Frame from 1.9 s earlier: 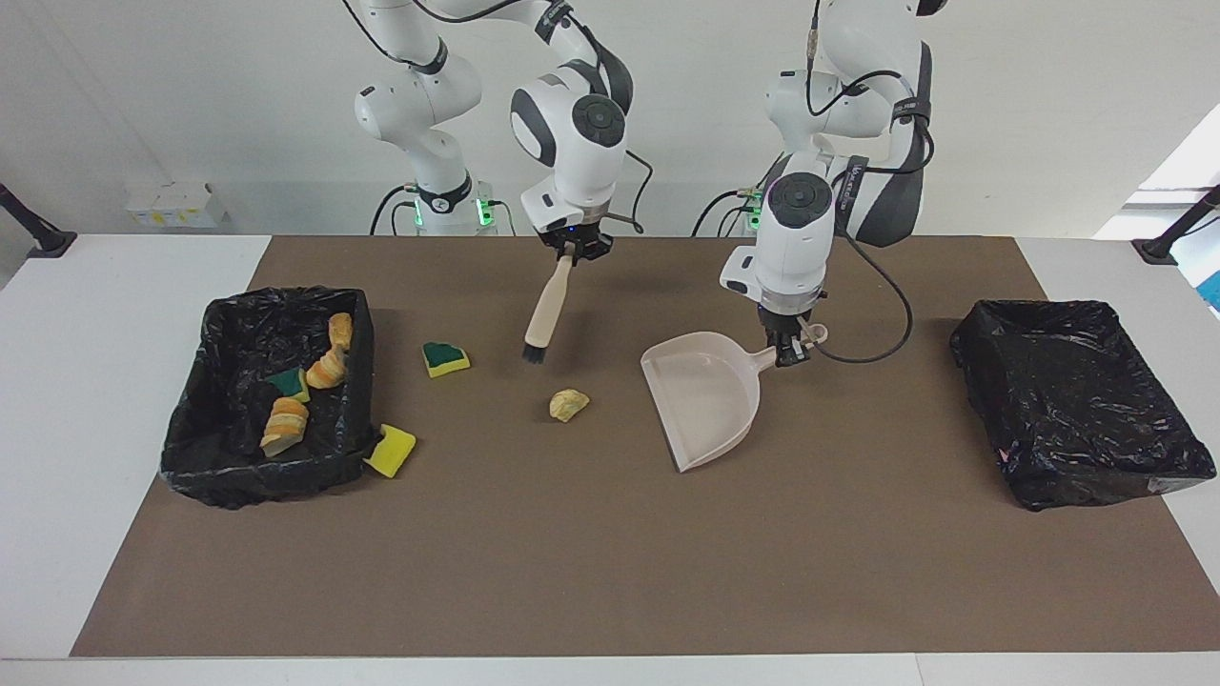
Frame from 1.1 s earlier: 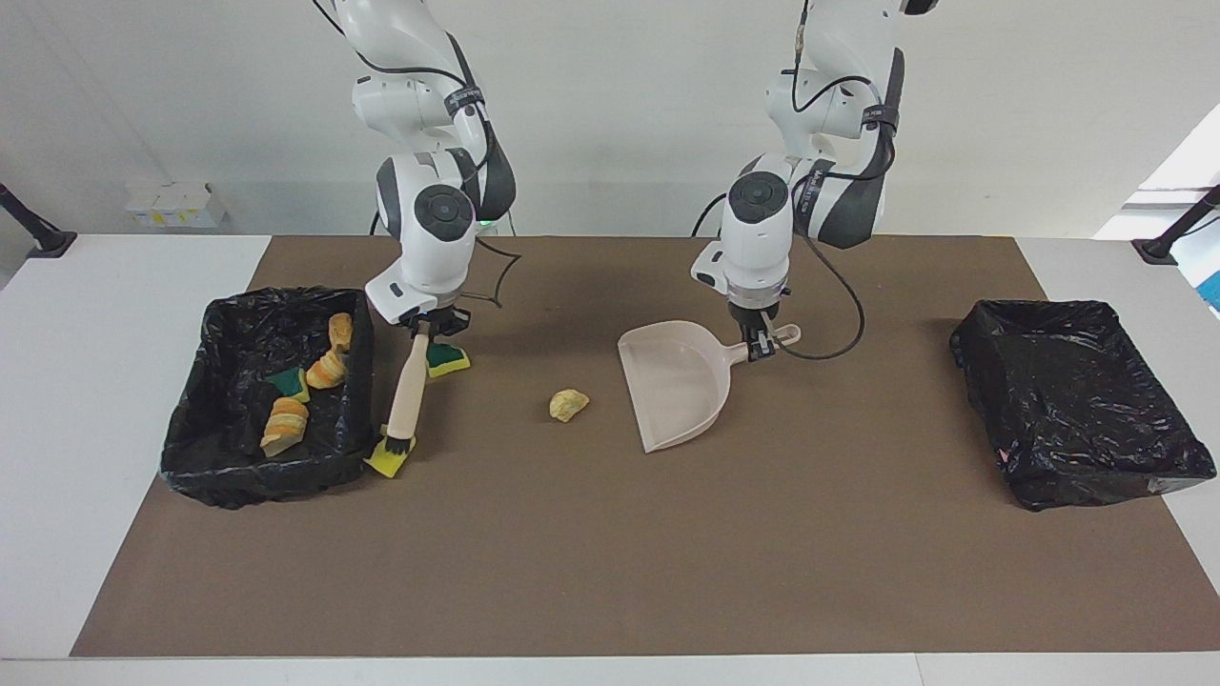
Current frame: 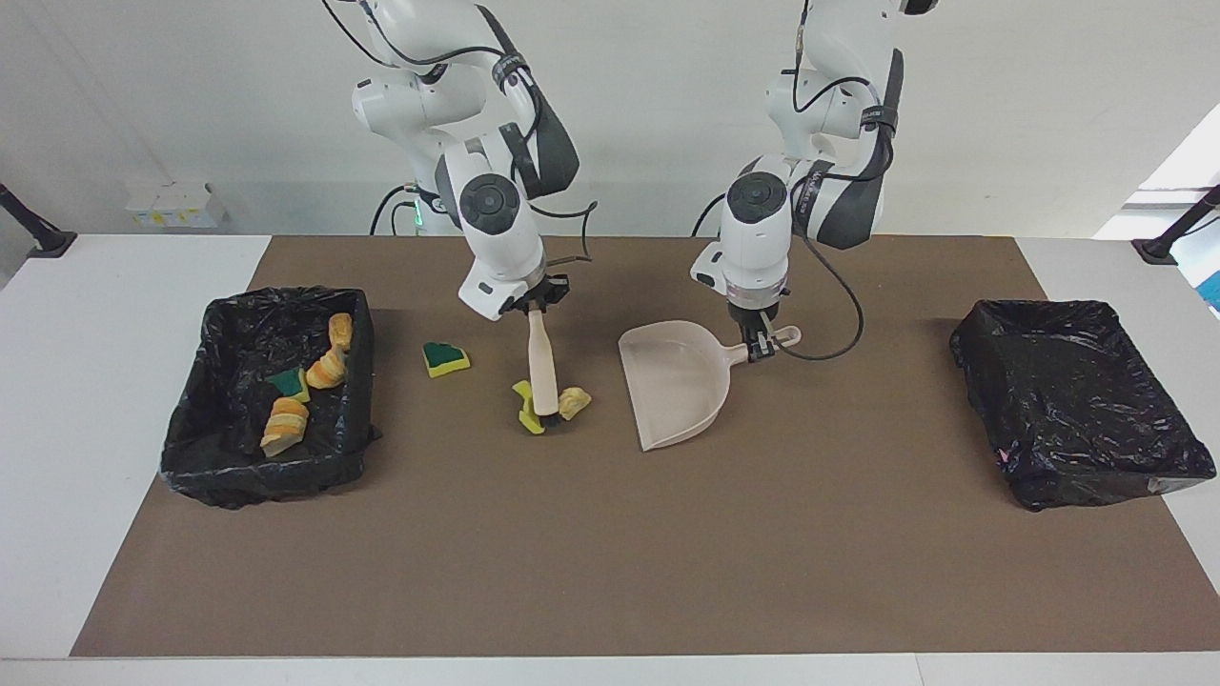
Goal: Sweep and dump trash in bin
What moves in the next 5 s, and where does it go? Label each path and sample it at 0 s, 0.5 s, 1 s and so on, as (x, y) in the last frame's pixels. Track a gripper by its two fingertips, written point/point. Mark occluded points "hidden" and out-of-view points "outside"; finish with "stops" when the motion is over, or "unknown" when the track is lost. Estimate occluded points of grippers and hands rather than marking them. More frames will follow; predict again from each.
beige hand brush: (541, 362) (498, 339) (423, 334) (408, 324) (454, 339) (511, 360) (522, 367) (535, 383) (584, 372) (600, 354) (563, 329)
pale pink dustpan: (682, 379) (682, 379) (682, 379) (682, 379) (684, 381) (684, 381) (684, 381) (684, 381) (689, 382) (698, 384) (722, 388)
green-topped yellow sponge: (446, 358) (446, 358) (446, 358) (446, 358) (485, 375) (546, 390) (561, 399) (569, 399) (620, 388) (663, 379) (686, 382)
yellow sponge: (528, 406) (547, 400) (547, 400) (547, 400) (547, 400) (576, 395) (595, 398) (600, 398) (650, 392) (694, 388) (718, 392)
croissant piece: (572, 402) (579, 398) (579, 398) (579, 398) (579, 398) (602, 410) (614, 424) (616, 427) (648, 423) (678, 420) (701, 424)
robot's left gripper: (748, 346)/(754, 360) (748, 347)/(754, 361) (748, 347)/(754, 361) (748, 347)/(754, 361) (750, 348)/(755, 362) (750, 348)/(756, 363) (750, 348)/(756, 363) (750, 348)/(756, 362) (752, 349)/(758, 363) (760, 352)/(765, 366) (789, 359)/(795, 374)
robot's right gripper: (527, 313)/(540, 311) (488, 282)/(502, 281) (429, 276)/(442, 278) (424, 274)/(436, 277) (460, 290)/(473, 291) (505, 313)/(518, 313) (518, 312)/(532, 310) (507, 335)/(521, 333) (573, 327)/(586, 323) (575, 313)/(587, 309) (540, 280)/(554, 277)

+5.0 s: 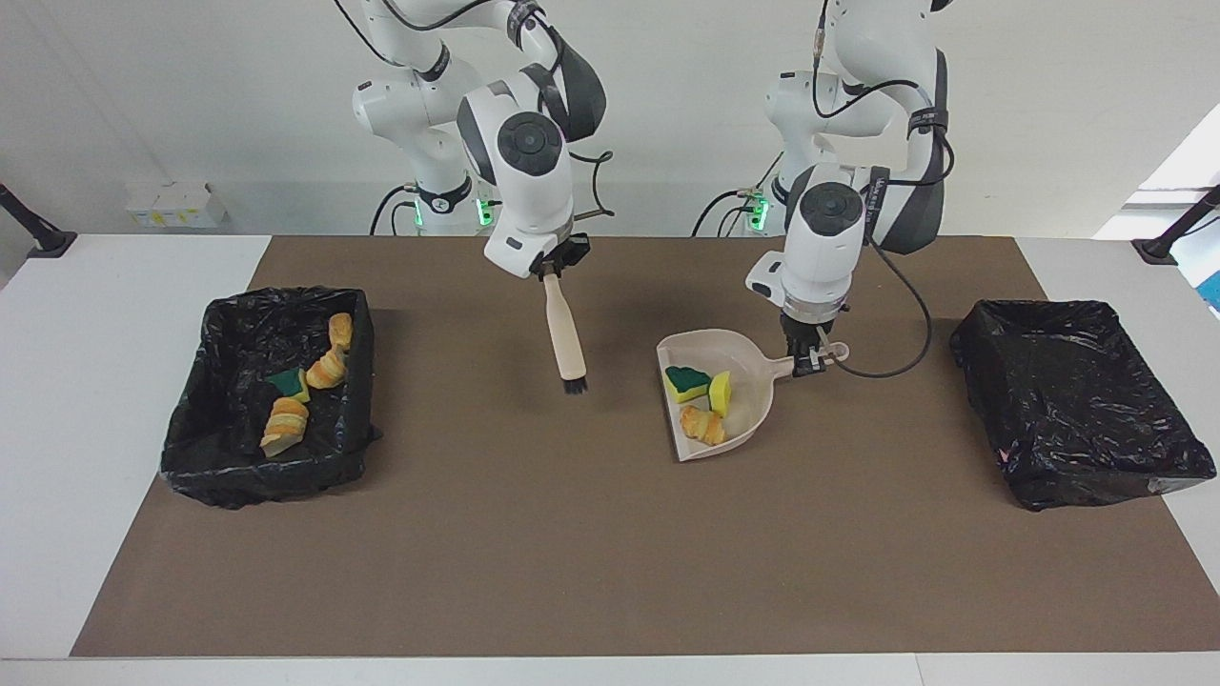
beige hand brush: (562, 326) (617, 288) (653, 288) (664, 288) stops
pale pink dustpan: (724, 389) (834, 377) (997, 360) (1105, 356) (1161, 348) (1178, 335) (1139, 319) (976, 369) (822, 406) (747, 435) (698, 449)
green-topped yellow sponge: (688, 383) (796, 370) (955, 355) (1059, 352) (1102, 349) (1095, 359) (1081, 366) stops
yellow sponge: (721, 393) (834, 377) (1006, 357) (1113, 354) (1140, 364) (1094, 398) stops
croissant piece: (703, 425) (817, 414) (1002, 397) (1105, 395) (1123, 399) (1067, 427) stops
robot's left gripper: (794, 360)/(799, 375) (910, 343)/(918, 358) (1075, 309)/(1091, 323) (1211, 305)/outside outside outside outside (1040, 300)/(1058, 314) (857, 323)/(875, 333) (724, 361)/(744, 363) (684, 365)/(703, 366)
robot's right gripper: (542, 277)/(556, 274) (598, 246)/(611, 244) (640, 249)/(652, 249) (649, 248)/(669, 247) (613, 230)/(662, 227) (541, 233)/(597, 223) (423, 256)/(486, 246) (310, 268)/(380, 262) (257, 271)/(327, 269) (268, 265)/(337, 265) (268, 265)/(338, 265)

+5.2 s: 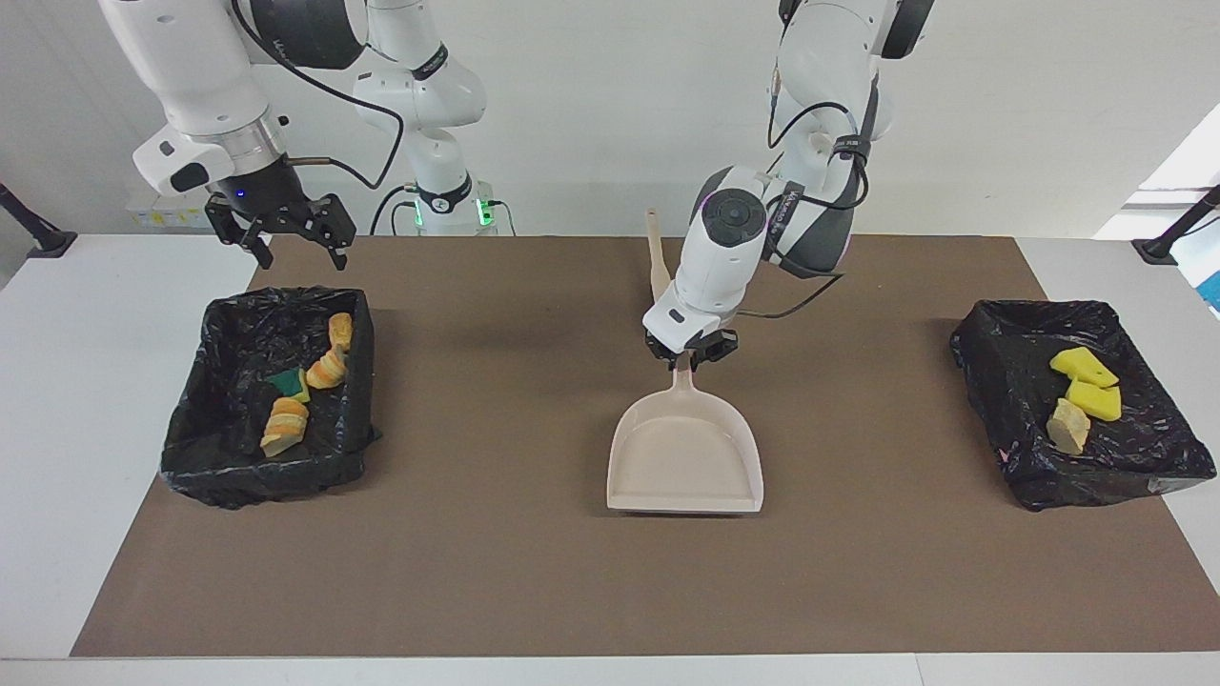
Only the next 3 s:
robot's left gripper: (672, 367)/(690, 368) (659, 368)/(678, 368) (658, 362)/(709, 361) (764, 327)/(819, 321) (864, 300)/(923, 300) (939, 230)/(1006, 232) (948, 221)/(1017, 225)

